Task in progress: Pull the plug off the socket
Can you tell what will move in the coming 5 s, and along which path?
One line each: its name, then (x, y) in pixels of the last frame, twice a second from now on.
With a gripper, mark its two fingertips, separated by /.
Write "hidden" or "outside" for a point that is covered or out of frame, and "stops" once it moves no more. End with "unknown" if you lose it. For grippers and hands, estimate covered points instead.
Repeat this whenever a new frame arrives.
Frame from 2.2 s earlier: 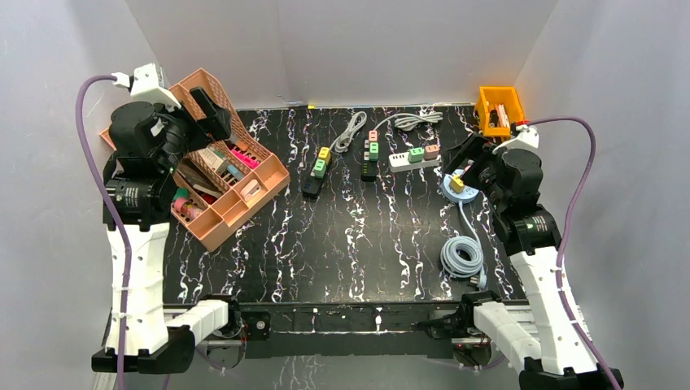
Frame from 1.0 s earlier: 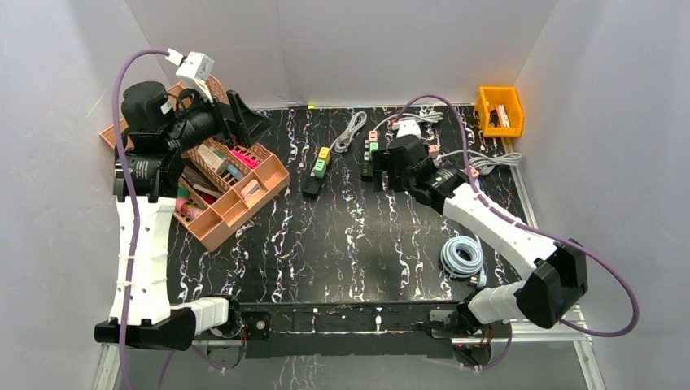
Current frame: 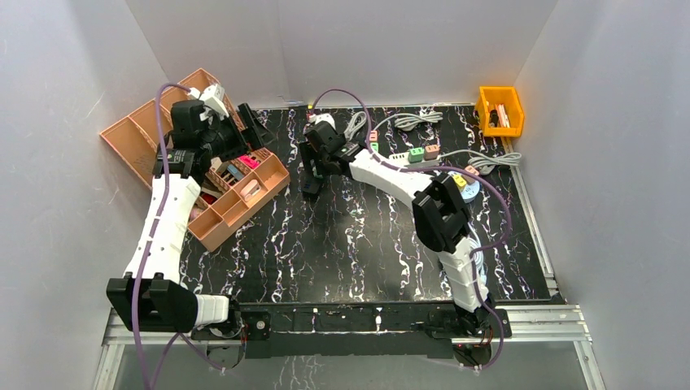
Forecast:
black power strip: (316, 176) (317, 175) (318, 175) (328, 184) (330, 189) (325, 193) (323, 196) (327, 182) (324, 182) (325, 181) (319, 187)
green plug: hidden hidden hidden hidden hidden hidden hidden (333, 163) (330, 166) (332, 164) (341, 148)
robot's left gripper: (249, 145)/(274, 136) (259, 155)/(283, 147) (266, 155)/(291, 150) (272, 174)/(295, 168) (305, 182)/(323, 178) (315, 196)/(333, 191) (310, 201)/(329, 197) (298, 200)/(311, 194) (320, 207)/(333, 202) (328, 199)/(341, 192) (329, 204)/(333, 201)
robot's right gripper: (311, 171)/(337, 164) (310, 174)/(329, 170) (317, 171)/(326, 170) (331, 184)/(340, 182) (327, 186)/(336, 184) (325, 188)/(333, 186) (323, 193)/(332, 191) (330, 173)/(339, 172) (327, 178)/(334, 176) (325, 178)/(333, 176) (321, 175)/(328, 173)

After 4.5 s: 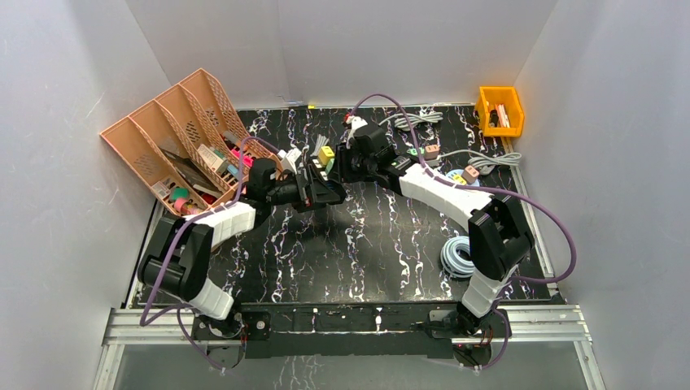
black power strip: (326, 181) (320, 187) (314, 191) (304, 183) (292, 176) (292, 176) (296, 177) (300, 176) (304, 163) (308, 138) (292, 131)
green plug: (331, 165) (340, 149) (351, 136) (346, 177) (332, 230) (322, 234) (317, 228) stops
yellow plug: (326, 155) (322, 162) (319, 167) (312, 162) (303, 159) (303, 158) (306, 158) (311, 157) (336, 165) (373, 190) (374, 221)
robot's left gripper: (326, 203)/(339, 197) (334, 196)/(337, 193) (324, 204)/(328, 201) (308, 191)/(313, 189) (296, 194)/(301, 192) (295, 195)/(300, 193) (298, 193)/(303, 192) (305, 196)/(310, 195) (302, 196)/(308, 195) (309, 170)/(315, 169) (309, 144)/(314, 143)
robot's right gripper: (328, 176)/(336, 174) (328, 178)/(335, 176) (349, 142)/(355, 140) (361, 198)/(366, 195) (336, 256)/(341, 253) (327, 252)/(345, 240) (313, 177)/(335, 169) (298, 166)/(319, 163) (310, 163)/(316, 161) (364, 155)/(371, 153) (373, 220)/(379, 219)

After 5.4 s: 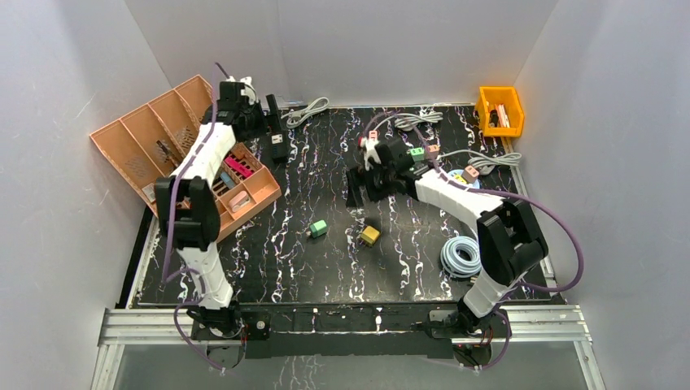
green plug: (317, 228) (317, 228) (317, 228) (317, 228) (317, 228) (317, 228) (317, 228) (317, 228) (312, 224) (298, 218) (291, 215)
black power strip: hidden (370, 159) (369, 159) (361, 155) (349, 150) (349, 155) (344, 157) (328, 149) (309, 152) (310, 156) (312, 159)
green plug: hidden hidden hidden hidden (356, 135) (356, 139) (357, 148) (342, 190) (322, 225) (311, 229) (302, 233)
pink plug: (373, 137) hidden hidden hidden (350, 124) (351, 130) (353, 132) (339, 129) (320, 131) (321, 134) (322, 137)
robot's left gripper: (259, 135)/(284, 128) (254, 144)/(280, 140) (256, 144)/(282, 140) (282, 162)/(303, 155) (335, 169)/(352, 165) (350, 166)/(367, 162) (353, 177)/(358, 175) (319, 164)/(324, 162) (314, 171)/(319, 170) stops
robot's right gripper: (347, 204)/(370, 196) (353, 147)/(380, 143) (368, 152)/(379, 150) (365, 153)/(372, 153) (355, 139)/(362, 139) (354, 146)/(361, 145) (358, 136)/(364, 135) (340, 223)/(345, 220) (318, 228)/(323, 225) (299, 230)/(313, 222) (327, 157)/(348, 147)

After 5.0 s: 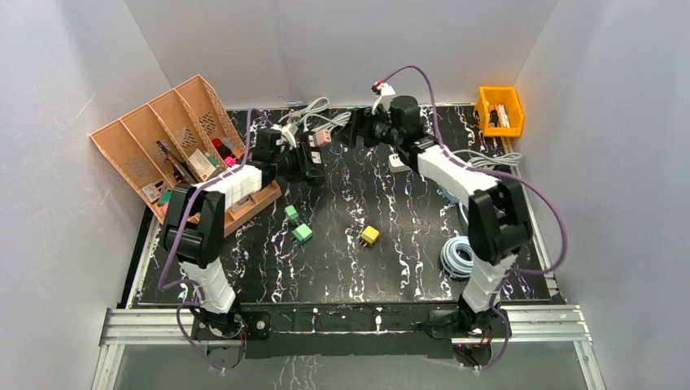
black power strip: (312, 159) (329, 163) (316, 154) (289, 138) (292, 128) (296, 139) (300, 149) stops
pink plug: (322, 137) (338, 142) (340, 154) (338, 180) (335, 207) (331, 204) stops
white power strip: (414, 161) (414, 161) (414, 161) (414, 161) (414, 161) (414, 161) (414, 160) (416, 160) (416, 160) (403, 162) (356, 169)
green plug: hidden hidden hidden (416, 154) (416, 154) (416, 154) (416, 154) (418, 155) (417, 155) (404, 156) (356, 164)
round blue socket with plugs: (460, 185) (460, 185) (460, 185) (460, 185) (460, 185) (460, 185) (460, 185) (460, 185) (460, 185) (457, 186) (445, 190)
robot's left gripper: (318, 176)/(323, 174) (334, 178)/(339, 177) (333, 170)/(339, 169) (295, 149)/(301, 147) (277, 144)/(293, 140) (270, 149)/(294, 144) (272, 139)/(296, 134) (277, 140)/(300, 135) (279, 140)/(301, 135) (291, 142)/(312, 137) (321, 154)/(340, 146)
robot's right gripper: (334, 136)/(355, 132) (332, 137)/(337, 136) (346, 131)/(351, 133) (334, 183)/(341, 182) (320, 204)/(327, 203) (345, 161)/(369, 159) (401, 155)/(424, 140) (421, 153)/(436, 135) (417, 162)/(424, 147) (400, 160)/(402, 154) (339, 169)/(342, 162)

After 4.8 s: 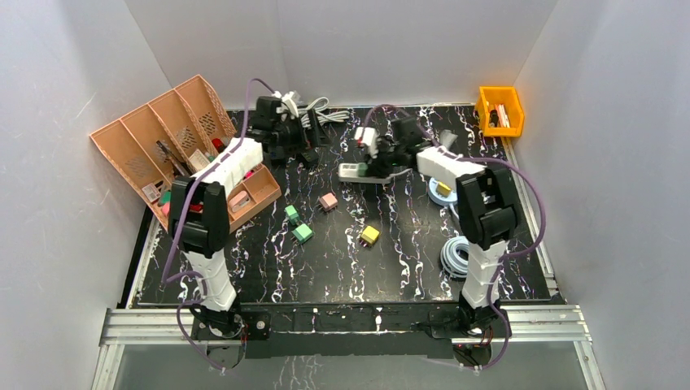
white power strip: (364, 173) (342, 163) (340, 159) (340, 157) (328, 156) (323, 153) (317, 152) (316, 147) (312, 149) stops
green plug: (365, 168) (341, 157) (341, 150) (343, 150) (353, 120) (334, 158) (321, 227) (313, 247) stops
pink plug: hidden hidden hidden hidden (347, 159) (343, 154) (336, 155) (335, 157) hidden (326, 161) (323, 164)
robot's left gripper: (310, 148)/(331, 143) (316, 150)/(336, 141) (315, 154)/(332, 142) (331, 147)/(334, 143) (318, 147)/(323, 144) (313, 141)/(317, 138) (305, 142)/(310, 139) (312, 135)/(316, 134) (309, 140)/(313, 140) (304, 136)/(309, 136) (303, 137)/(307, 137)
robot's right gripper: (367, 171)/(369, 165) (341, 162)/(345, 155) (344, 155)/(347, 148) (342, 154)/(347, 147) (356, 121)/(360, 114) (333, 169)/(336, 164) (320, 247)/(323, 245) (306, 245)/(318, 235) (302, 215)/(320, 199) (282, 215)/(298, 198) (291, 220)/(300, 211)

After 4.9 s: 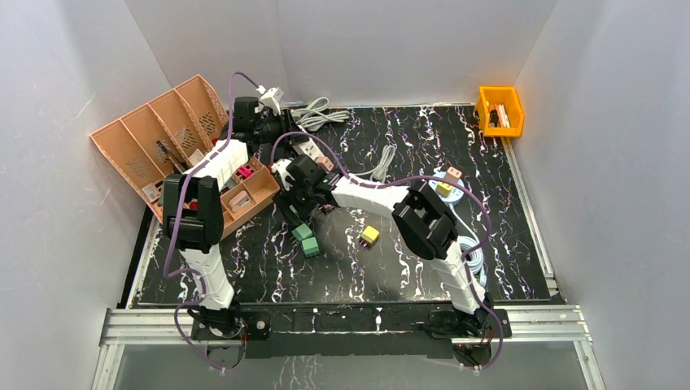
black power strip: (277, 144) (277, 144) (277, 144) (277, 144) (277, 144) (277, 144) (277, 144) (274, 145) (266, 148) (260, 150) (259, 150)
black power strip: hidden hidden hidden (300, 149) (300, 149) (300, 149) (300, 149) (296, 149) (286, 152) (278, 154) (277, 154)
white power strip: (310, 153) (310, 154) (307, 150) (307, 152) (307, 148) (305, 143) (307, 142) (295, 140) (284, 135) stops
pink plug: (323, 164) (322, 164) hidden (322, 163) (321, 158) (323, 153) (332, 151) (344, 135) hidden hidden hidden
robot's left gripper: (303, 137)/(308, 137) (302, 137)/(307, 137) (302, 136)/(306, 136) (300, 140)/(304, 139) (300, 134)/(304, 133) (302, 132)/(306, 131) (307, 130)/(312, 129) (282, 123)/(287, 120) (271, 116)/(275, 112) (261, 123)/(265, 118) (259, 124)/(274, 110)
robot's right gripper: (286, 221)/(302, 205) (291, 220)/(297, 214) (281, 218)/(298, 206) (326, 135)/(351, 122) (325, 168)/(341, 151) (322, 160)/(327, 154) (333, 157)/(338, 152) (352, 134)/(359, 128) (343, 194)/(348, 191) (334, 197)/(340, 195) (381, 137)/(407, 135)

